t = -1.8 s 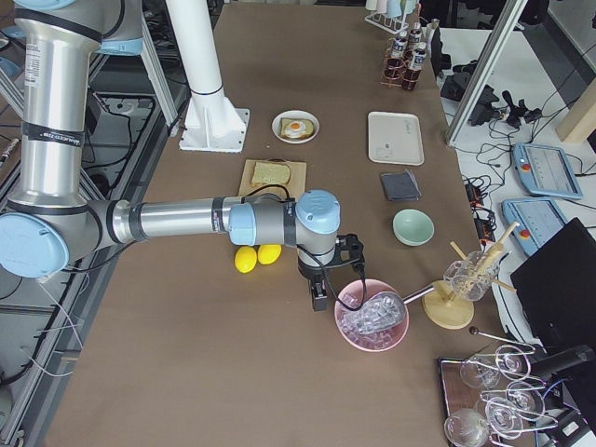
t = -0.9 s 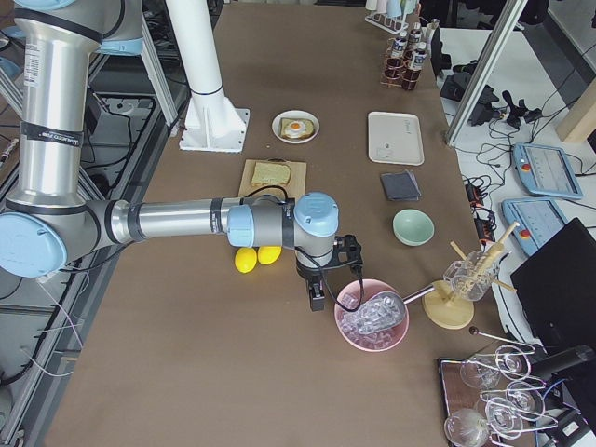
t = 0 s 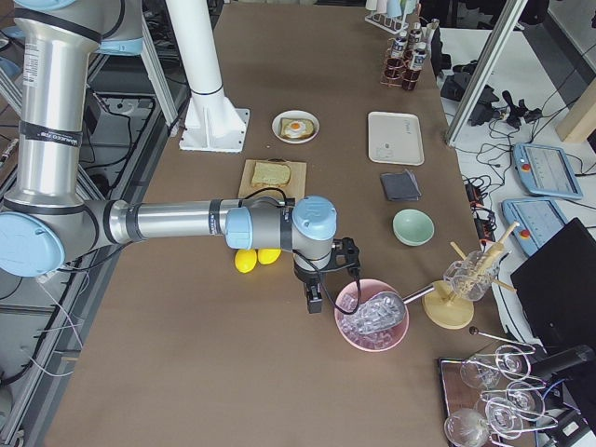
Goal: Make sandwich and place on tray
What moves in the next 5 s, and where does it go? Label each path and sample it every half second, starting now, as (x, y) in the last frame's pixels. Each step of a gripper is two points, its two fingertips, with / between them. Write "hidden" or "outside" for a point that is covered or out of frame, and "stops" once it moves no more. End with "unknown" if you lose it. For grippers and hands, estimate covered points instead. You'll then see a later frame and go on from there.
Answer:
robot's right gripper: (306, 276)/(312, 308) (305, 273)/(311, 305) (305, 271)/(311, 303) (306, 268)/(312, 300) (306, 262)/(311, 293) (308, 245)/(311, 276) (308, 225)/(309, 254) (311, 200)/(310, 227) (305, 182)/(302, 207) (294, 169)/(290, 193) (280, 164)/(276, 186)

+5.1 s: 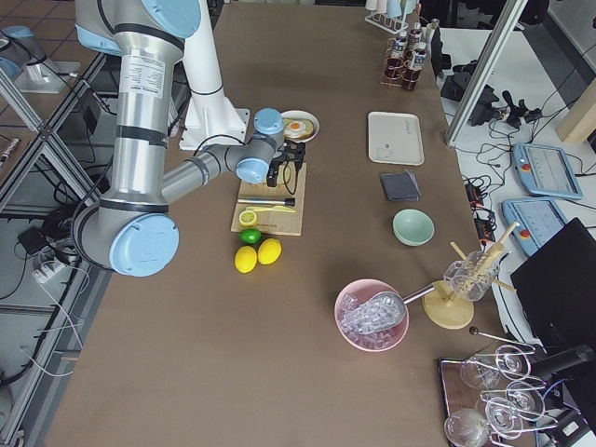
robot's right gripper: (278, 163)/(274, 185) (272, 167)/(268, 187) (273, 170)/(269, 190) (273, 173)/(270, 190) (273, 177)/(270, 189) (272, 178)/(270, 188) (272, 179)/(270, 187) (271, 182)/(271, 184) (271, 182)/(271, 183) (271, 180)/(271, 181) (271, 177)/(271, 178)

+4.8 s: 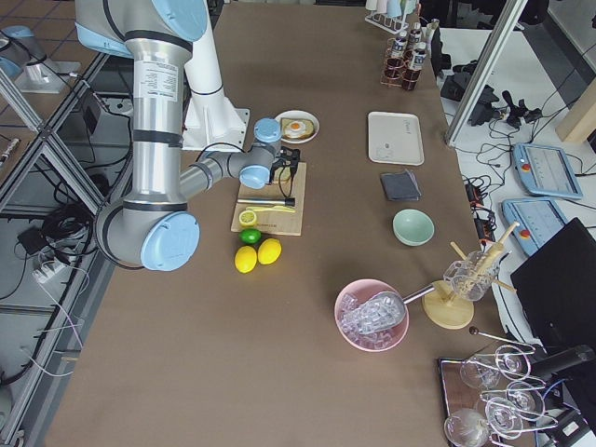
plain bread slice: (271, 170) (272, 165) (274, 158) (278, 151) (282, 144) (285, 137) (288, 133) (291, 130) (295, 126) (298, 123) (299, 122)
robot's right gripper: (271, 178)/(271, 180) (270, 172)/(269, 173) (272, 165)/(272, 166) (275, 156)/(275, 158) (278, 147)/(278, 149) (282, 141)/(282, 142) (285, 137)/(285, 139) (288, 135)/(287, 136) (290, 130)/(290, 132) (293, 128)/(293, 129) (296, 126)/(296, 127)

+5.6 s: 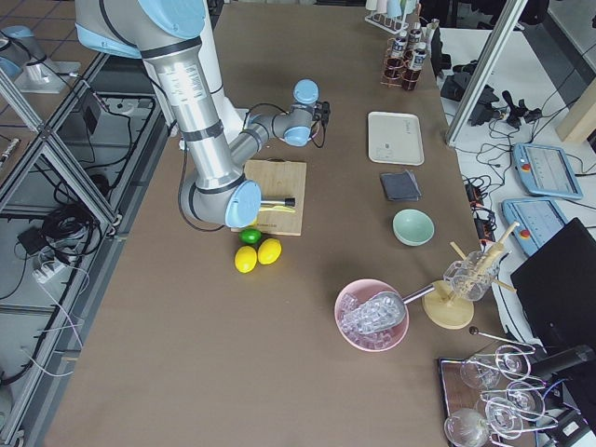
robot's left gripper: outside outside outside outside outside outside outside outside/(318, 4) (316, 16)/(313, 21) (310, 39)/(308, 45) (303, 57)/(301, 63)
robot's right gripper: (298, 126)/(298, 128) (298, 129)/(298, 130) (297, 128)/(297, 129) (295, 126)/(295, 127) (295, 124)/(295, 130) (297, 116)/(295, 135) (305, 116)/(303, 137) (321, 125)/(318, 147) (328, 145)/(326, 169) (329, 169)/(327, 194) (325, 192)/(324, 218)

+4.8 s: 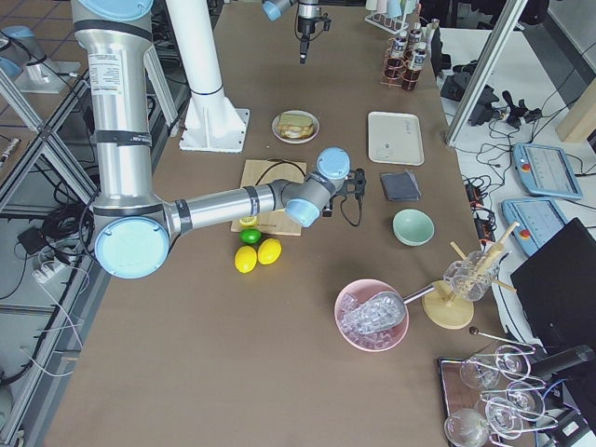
robot's left gripper: (305, 50)/(303, 56) (300, 69)/(298, 75) (297, 82)/(295, 89) (294, 90)/(293, 98) (295, 97)/(294, 104) (295, 101)/(294, 108) (295, 103)/(295, 109) (295, 105)/(295, 110) stops
robot's right gripper: (326, 183)/(326, 209) (321, 205)/(322, 232) (318, 220)/(319, 247) (311, 238)/(312, 266) (307, 245)/(308, 274) (306, 243)/(308, 272) stops

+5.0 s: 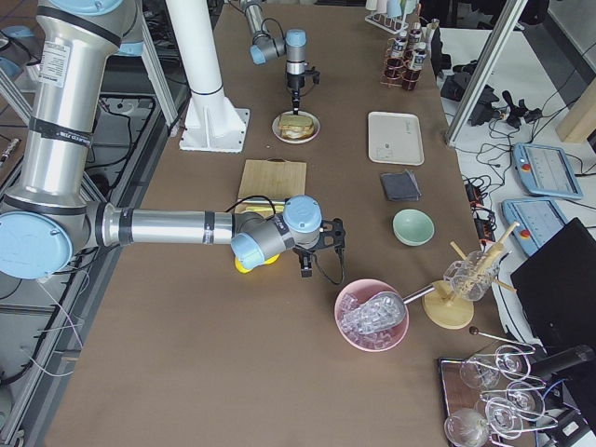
plain bread slice: (295, 121) (297, 122) (300, 120) (304, 115) (325, 113) (352, 113) (368, 117) (384, 121) (398, 125) stops
white plate with egg toast: (296, 127) (297, 127) (300, 125) (304, 121) (325, 118) (352, 118) (368, 122) (384, 126) (397, 130) stops
robot's left gripper: (295, 109)/(295, 109) (295, 108)/(296, 108) (297, 106)/(297, 107) (299, 102)/(299, 102) (317, 97)/(317, 97) (348, 98)/(348, 98) (377, 101)/(377, 101) (388, 105)/(388, 105) (390, 109)/(390, 110) stops
robot's right gripper: (304, 240)/(306, 269) (304, 240)/(306, 269) (303, 242)/(305, 270) (299, 247)/(300, 276) (297, 247)/(297, 277) (298, 248)/(298, 278) stops

